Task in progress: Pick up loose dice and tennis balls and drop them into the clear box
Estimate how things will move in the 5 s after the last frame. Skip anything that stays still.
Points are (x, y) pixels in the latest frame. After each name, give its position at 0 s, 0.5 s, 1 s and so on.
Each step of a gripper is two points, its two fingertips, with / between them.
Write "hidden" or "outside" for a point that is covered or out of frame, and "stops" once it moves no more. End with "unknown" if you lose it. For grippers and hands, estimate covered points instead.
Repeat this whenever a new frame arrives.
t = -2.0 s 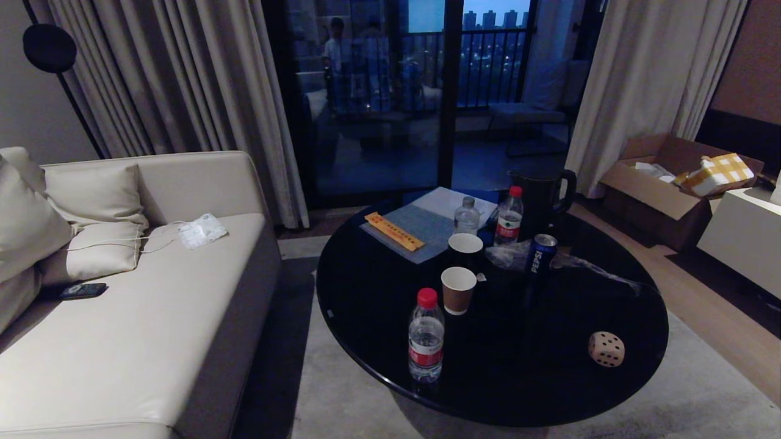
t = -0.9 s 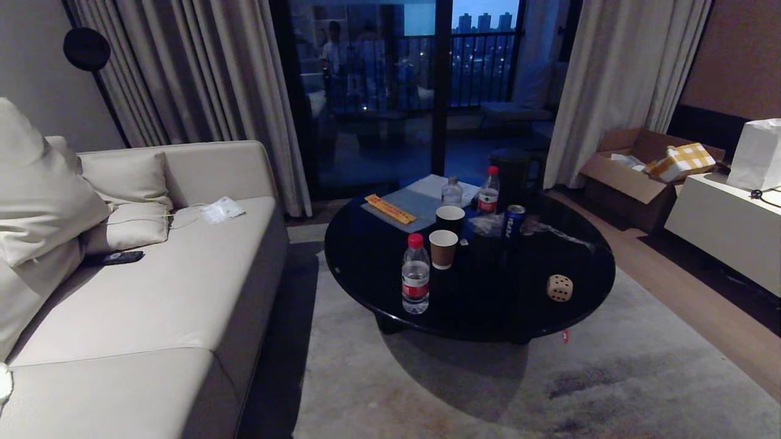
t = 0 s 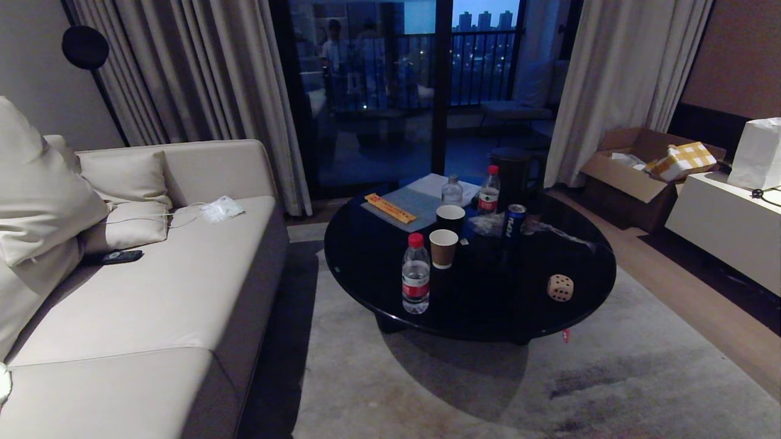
yellow-green tennis ball: hidden hidden hidden hidden (557, 418) (490, 390) (430, 378) (410, 372) (410, 361) (410, 341) (409, 323)

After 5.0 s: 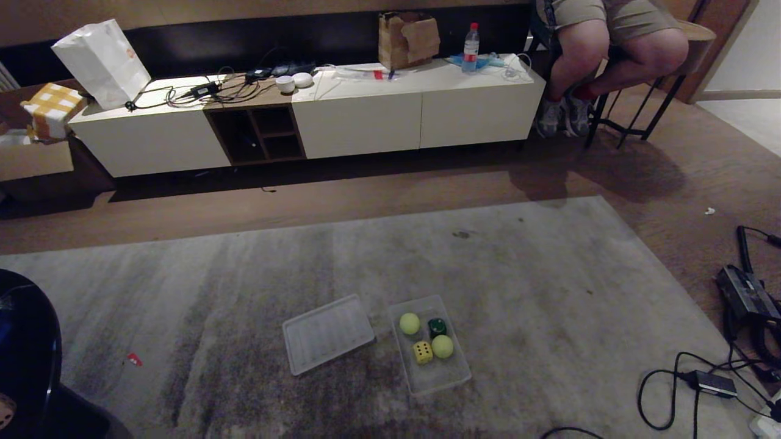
yellow-green tennis ball: (409, 323) (409, 305) (409, 288) (410, 270) (410, 253) (410, 236) (412, 218) (413, 201) (415, 183) stops

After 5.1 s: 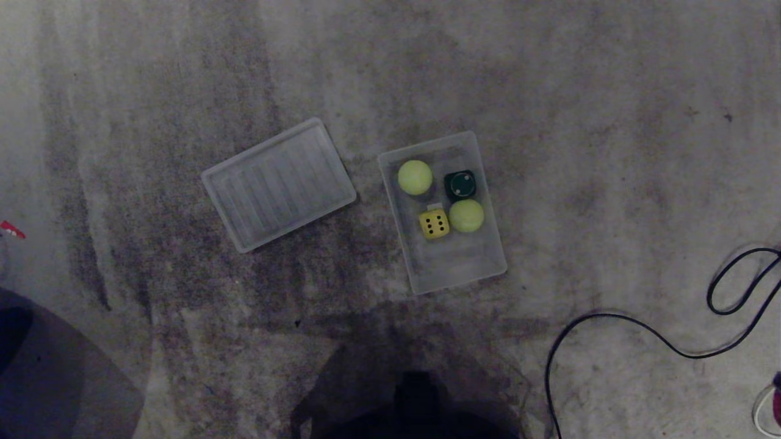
red die: (780, 407) (690, 309) (600, 211) (527, 180) (479, 184) (461, 180) (452, 171) (444, 163) stops
right gripper: (775, 380)/(780, 417) (681, 284)/(686, 317) (587, 187)/(592, 218) (516, 155)/(520, 186) (477, 168)/(477, 193) (521, 211)/(522, 231) (592, 262)/(599, 277) (663, 314)/(676, 324) outside outside outside

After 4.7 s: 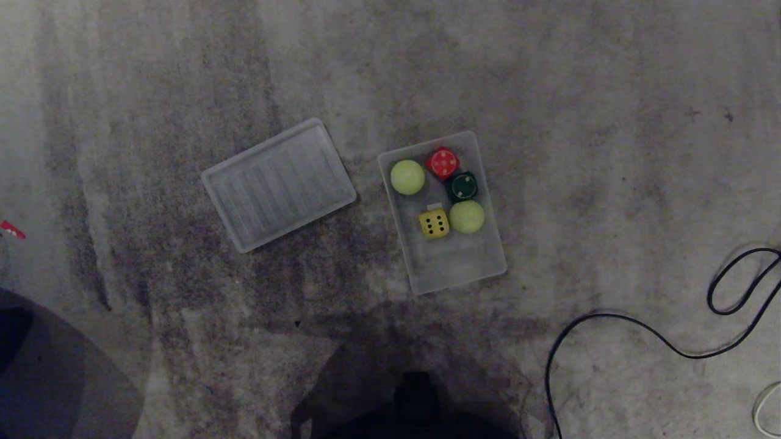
red die: (443, 162) (443, 162) (443, 162) (441, 172) (438, 182) (435, 201) (432, 220) (429, 238) (428, 256) (426, 273) (425, 291)
yellow-green tennis ball: (408, 177) (408, 177) (408, 177) (407, 186) (406, 195) (405, 212) (405, 230) (404, 247) (404, 265) (404, 282) (405, 299)

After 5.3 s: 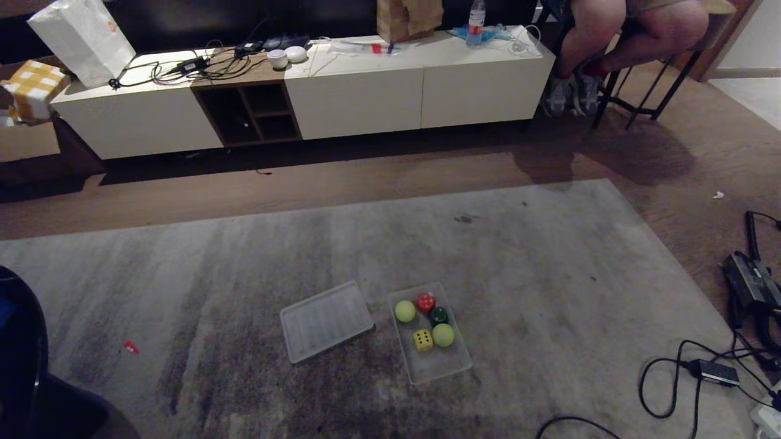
red die: (425, 302) (425, 322) (425, 341) (425, 353) (425, 355) (425, 355) (405, 355) (413, 355) (439, 358) (501, 370) (571, 402)
yellow-green tennis ball: (405, 311) (405, 329) (405, 348) (405, 360) (405, 362) (405, 362) (386, 363) (394, 362) (419, 363) (479, 370) (547, 396)

